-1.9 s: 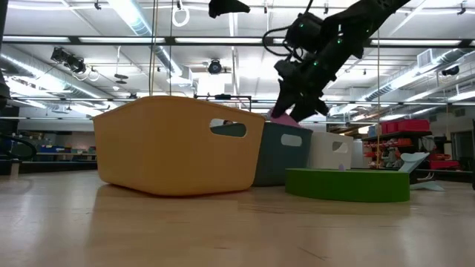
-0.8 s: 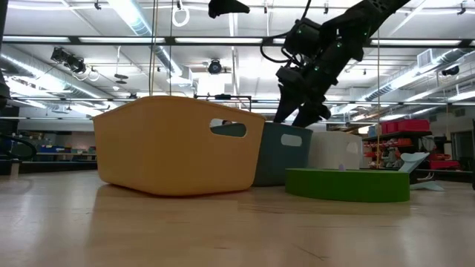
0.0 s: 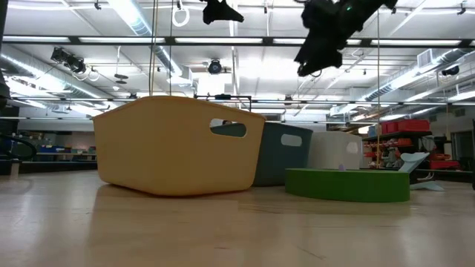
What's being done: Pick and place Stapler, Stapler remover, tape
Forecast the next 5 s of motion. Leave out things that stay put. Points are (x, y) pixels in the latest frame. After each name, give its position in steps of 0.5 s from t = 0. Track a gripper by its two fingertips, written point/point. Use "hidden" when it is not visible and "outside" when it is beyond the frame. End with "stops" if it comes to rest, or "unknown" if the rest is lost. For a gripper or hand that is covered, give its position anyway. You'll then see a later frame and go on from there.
light blue staple remover: (417, 173) (417, 173) (417, 173) (417, 173) (417, 173) (417, 173) (417, 173) (416, 173) (404, 163) (385, 146) (366, 129)
robot's right gripper: (296, 64)/(300, 76) (358, 57)/(348, 75) (401, 74)/(381, 90) (426, 134)/(393, 142) (432, 160)/(395, 164) (428, 163)/(392, 165) (424, 172)/(389, 172) (425, 174)/(400, 174) (422, 173)/(400, 174) (421, 173)/(400, 173) (378, 129)/(362, 133)

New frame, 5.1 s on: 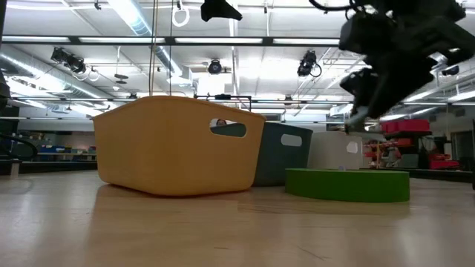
light blue staple remover: (362, 126) (316, 99) (285, 96) (265, 109) (252, 118) hidden hidden hidden hidden hidden hidden
robot's right gripper: (367, 120)/(353, 124) (321, 98)/(314, 101) (283, 72)/(282, 77) (255, 93)/(256, 98) (251, 109)/(251, 114) (251, 104)/(252, 115) (266, 72)/(263, 90) (326, 55)/(313, 74) (410, 75)/(373, 93) outside/(438, 100) outside/(456, 104)

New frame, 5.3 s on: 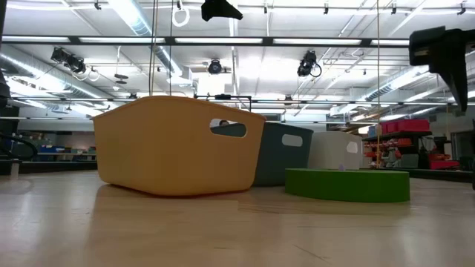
red stapler: hidden hidden hidden hidden hidden hidden hidden hidden hidden (464, 148) (416, 138)
robot's right gripper: outside/(468, 110) outside outside outside outside outside outside outside outside outside/(447, 149) (445, 156)/(400, 136)

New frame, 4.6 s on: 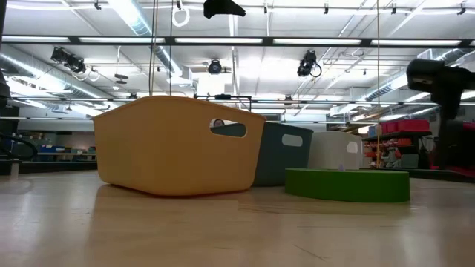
red stapler: (464, 148) (403, 129) (340, 86) (309, 79) (305, 93) (312, 119) (321, 142) (321, 144) stops
robot's right gripper: outside/(440, 148) (433, 151)/(391, 131) (365, 111)/(345, 93) (321, 100)/(317, 87) (305, 105)/(311, 102) (310, 125)/(317, 128) (313, 149)/(320, 150) (313, 151)/(321, 152) (310, 132)/(315, 137) (315, 91)/(303, 100) (332, 87)/(306, 92)

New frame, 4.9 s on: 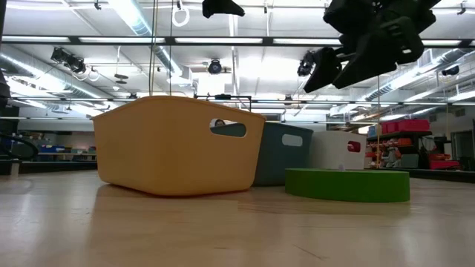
green tape roll: (347, 185) (347, 185) (347, 185) (347, 185) (347, 185) (347, 185) (347, 185) (347, 185) (346, 185) (345, 183) (343, 172)
robot's left gripper: (245, 12)/outside outside outside outside stops
robot's right gripper: (332, 88)/(305, 92) (339, 95)/(312, 99) (369, 98)/(326, 98) (428, 91)/(357, 81) (438, 121)/(363, 106) (412, 113)/(337, 102) (426, 167)/(346, 154) (426, 179)/(361, 169) (412, 198)/(364, 188) (400, 195)/(376, 191) (394, 190)/(373, 185)

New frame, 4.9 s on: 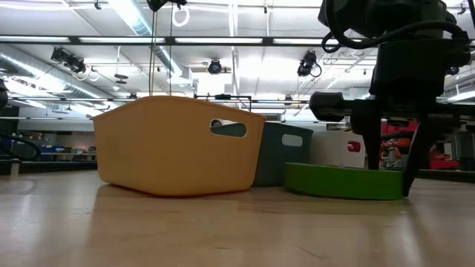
green tape roll: (344, 181) (339, 135) (314, 89) (257, 51) (207, 46) (174, 79) (165, 87) (158, 95) (151, 105) stops
robot's right gripper: (398, 194)/(375, 190) (404, 153)/(382, 149) (358, 121)/(342, 116) (281, 64)/(272, 60) (212, 54)/(206, 49) (194, 97)/(186, 92) (195, 110)/(186, 105) (194, 107)/(177, 97) (188, 95)/(169, 84) (195, 99)/(174, 90) (199, 109)/(177, 101)

